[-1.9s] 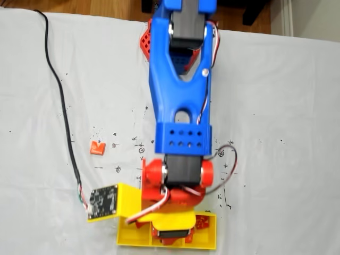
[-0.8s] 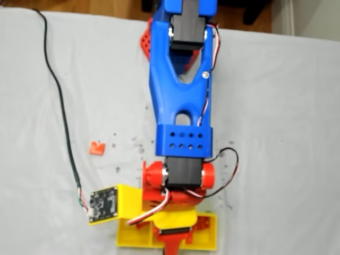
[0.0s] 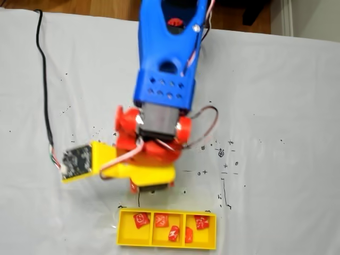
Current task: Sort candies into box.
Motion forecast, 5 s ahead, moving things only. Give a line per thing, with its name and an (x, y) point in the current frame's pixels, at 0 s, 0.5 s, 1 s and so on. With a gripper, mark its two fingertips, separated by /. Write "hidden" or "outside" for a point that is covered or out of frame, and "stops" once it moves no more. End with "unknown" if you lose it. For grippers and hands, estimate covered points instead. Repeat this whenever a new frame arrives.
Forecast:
gripper: (151, 201)/(153, 201) (111, 175)/(113, 175) (89, 163)/(124, 158) (88, 159)/(121, 153) (93, 167)/(125, 162) (92, 170)/(105, 169) (91, 173)/(103, 172) (117, 202)/(131, 202) (129, 231)/(143, 231) (133, 232)/(147, 232) (136, 238)/(149, 238)

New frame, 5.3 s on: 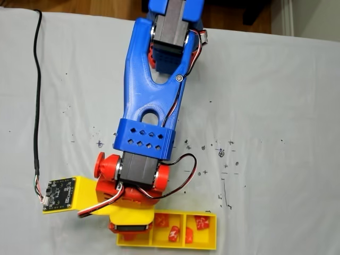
gripper: (136, 238)/(155, 239) (135, 239)/(172, 240) (137, 225)/(138, 225) (165, 151)/(165, 151) (169, 123)/(169, 123) (175, 124)/(175, 124) (167, 126)/(167, 126) stops

